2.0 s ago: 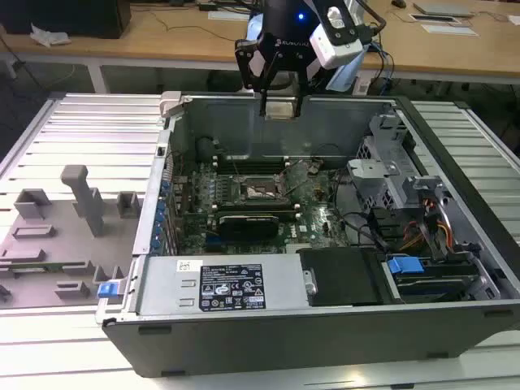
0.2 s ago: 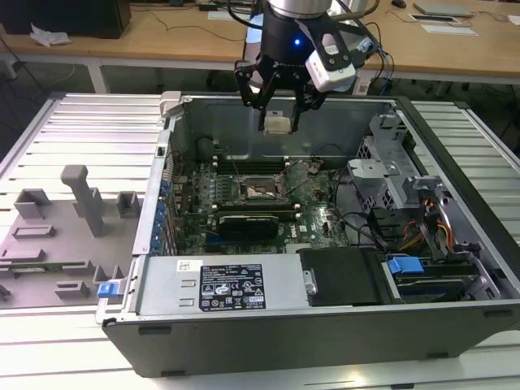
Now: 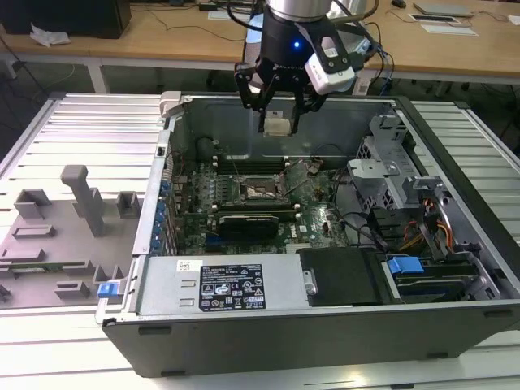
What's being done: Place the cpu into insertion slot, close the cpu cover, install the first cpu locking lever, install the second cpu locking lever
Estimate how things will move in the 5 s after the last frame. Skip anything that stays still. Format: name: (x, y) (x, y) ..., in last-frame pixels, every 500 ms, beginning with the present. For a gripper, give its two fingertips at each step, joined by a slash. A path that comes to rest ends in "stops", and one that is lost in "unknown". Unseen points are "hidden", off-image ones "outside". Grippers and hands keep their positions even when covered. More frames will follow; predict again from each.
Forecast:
silver square CPU chip: (277, 127) (276, 134) (275, 140) (273, 145) (269, 152) (267, 156) (268, 157) (268, 158) stops
gripper: (291, 131)/(263, 130) (289, 137)/(262, 136) (289, 143)/(262, 142) (286, 148)/(259, 147) (281, 155)/(255, 154) (280, 158)/(254, 158) (280, 159)/(255, 157) (281, 160)/(256, 157) (282, 162)/(257, 157) stops

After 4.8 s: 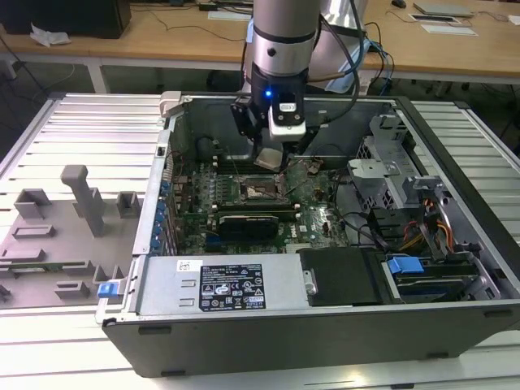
gripper: (283, 165)/(260, 157) (283, 167)/(261, 157) (283, 168)/(263, 157) (283, 170)/(264, 157) (283, 171)/(265, 158) (283, 173)/(267, 158) (283, 174)/(269, 159) (282, 175)/(270, 159) (282, 177)/(271, 160) (281, 178)/(273, 161) (277, 179)/(270, 162)

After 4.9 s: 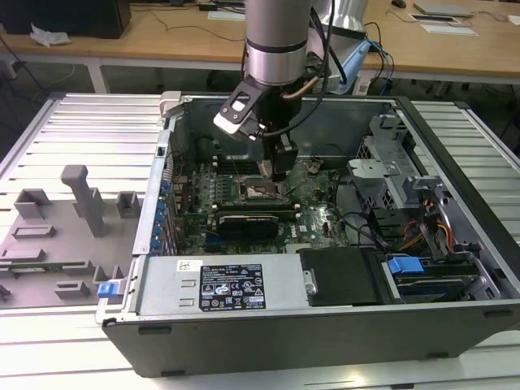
silver square CPU chip: (271, 167) (269, 169) (266, 171) (265, 174) (264, 176) (263, 178) (262, 180) (262, 181) stops
gripper: (277, 179)/(270, 162) (274, 179)/(267, 162) (270, 183)/(265, 166) (268, 186)/(263, 168) (266, 187)/(262, 170) (265, 189)/(262, 171) (265, 191)/(261, 173) (264, 192)/(261, 175) stops

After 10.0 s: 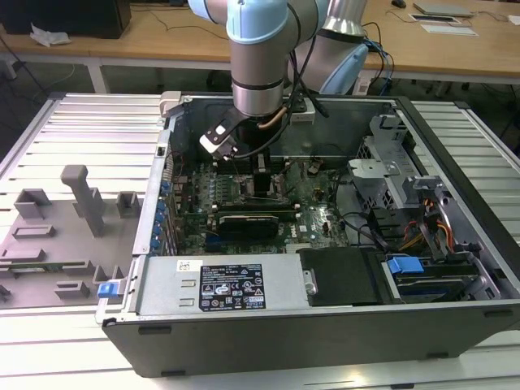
gripper: (261, 198)/(259, 179) (261, 196)/(259, 178) (261, 196)/(259, 178) (261, 195)/(259, 176) (261, 194)/(259, 177) (260, 188)/(260, 184) stops

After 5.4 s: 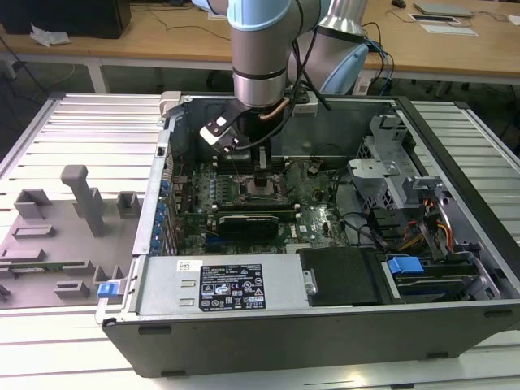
gripper: (261, 184)/(261, 184) (262, 179)/(262, 179) (262, 174)/(262, 173) (263, 169)/(263, 168) (263, 168)/(263, 168) (263, 168)/(263, 168) (263, 168)/(263, 168) (263, 164)/(263, 164) (264, 163)/(264, 162) stops

